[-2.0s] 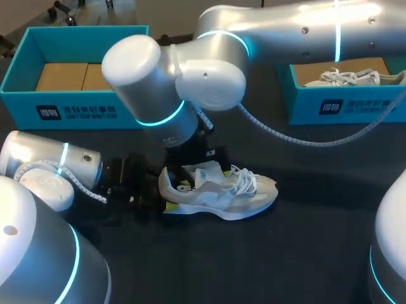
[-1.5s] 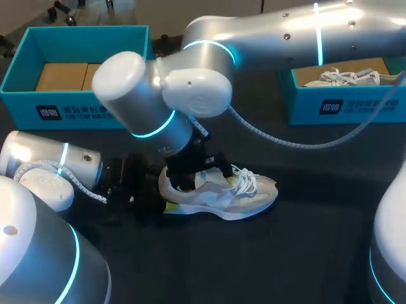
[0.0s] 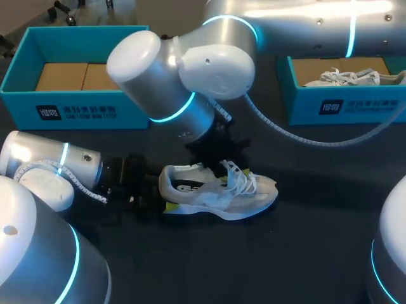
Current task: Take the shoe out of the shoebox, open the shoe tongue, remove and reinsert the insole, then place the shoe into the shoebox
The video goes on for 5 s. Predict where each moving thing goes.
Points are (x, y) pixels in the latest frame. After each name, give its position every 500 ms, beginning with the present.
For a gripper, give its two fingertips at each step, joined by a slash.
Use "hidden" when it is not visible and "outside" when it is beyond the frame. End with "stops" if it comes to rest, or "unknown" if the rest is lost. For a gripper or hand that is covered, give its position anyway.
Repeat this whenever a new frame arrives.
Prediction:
robot's right gripper: (233, 180)/(247, 175) (246, 179)/(247, 179) (261, 186)/(262, 186) (269, 188)/(271, 188) (265, 193)/(283, 193) (259, 180)/(294, 180) (256, 165)/(291, 163) (235, 147)/(271, 144) (220, 139)/(231, 135) (201, 143)/(201, 143) (195, 156)/(195, 156)

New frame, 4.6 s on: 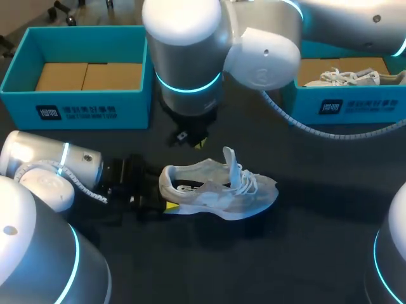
robot's right gripper: (198, 146)/(198, 146) (194, 158)/(194, 158) (193, 159)/(193, 159) (198, 159)/(198, 159) (195, 162)/(195, 162) (193, 170)/(193, 170) (202, 178)/(202, 178) (207, 187)/(207, 187) (207, 191)/(207, 191) (203, 193)/(207, 182) (203, 197)/(207, 185)

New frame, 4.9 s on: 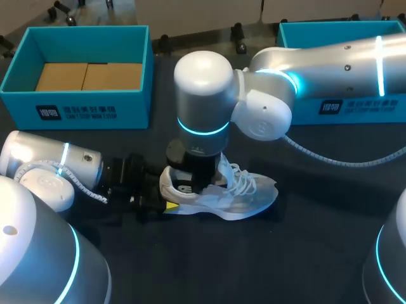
black insole with white logo: (217, 193) (217, 193) (217, 193) (218, 191) (218, 189) (215, 186) (211, 179) (206, 177) (201, 176) stops
robot's right gripper: (203, 197)/(207, 184) (202, 198)/(204, 193) (205, 198)/(206, 196) (210, 192)/(210, 192) (215, 186)/(215, 186) (210, 175)/(210, 175) (208, 165)/(208, 165) (196, 163)/(196, 163) (189, 168)/(191, 155) (194, 169)/(198, 156) (191, 169)/(195, 160)

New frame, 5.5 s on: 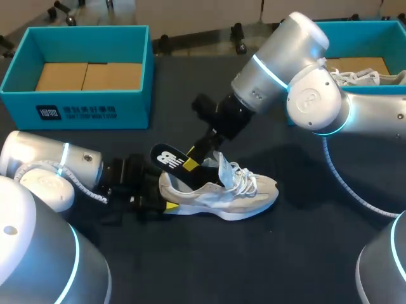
black insole with white logo: (198, 175) (197, 176) (195, 174) (191, 162) (192, 144) (198, 112) (203, 100) (206, 98) (208, 89) (213, 74) (216, 59)
robot's right gripper: (187, 169)/(189, 161) (181, 171)/(183, 164) (180, 169)/(180, 169) (178, 151)/(178, 151) (180, 127)/(180, 126) (184, 97)/(184, 96) (192, 82)/(193, 81) (193, 82)/(193, 81) (192, 78)/(192, 78) (204, 60)/(204, 59) (213, 34)/(213, 34)

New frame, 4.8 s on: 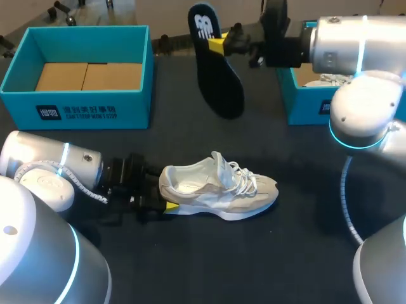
black insole with white logo: (216, 65) (214, 55) (211, 48) (219, 51) (226, 53) (233, 56) (239, 73) (250, 80) (262, 87) (264, 96) (264, 107)
robot's right gripper: (210, 44)/(210, 43) (214, 26)/(214, 25) (211, 21)/(211, 20) (216, 15)/(216, 15) (227, 7)/(227, 7) (230, 12)/(230, 13) (234, 32)/(235, 33) (246, 49)/(246, 49) (254, 51)/(254, 51) (265, 57)/(266, 57) (261, 71)/(261, 71)

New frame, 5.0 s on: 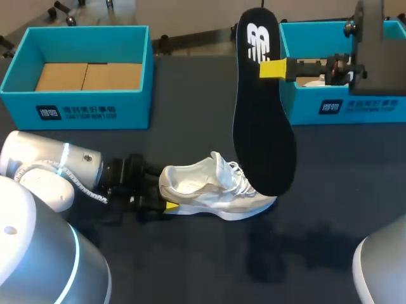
robot's left gripper: (178, 181)/(178, 205) (177, 181)/(177, 207) (169, 177)/(169, 204) (162, 172)/(160, 199) (161, 171)/(160, 199) (157, 167)/(156, 197) (158, 160)/(156, 190) (165, 155)/(161, 185) (170, 155)/(167, 186) (171, 155)/(167, 186) (185, 147)/(182, 177)

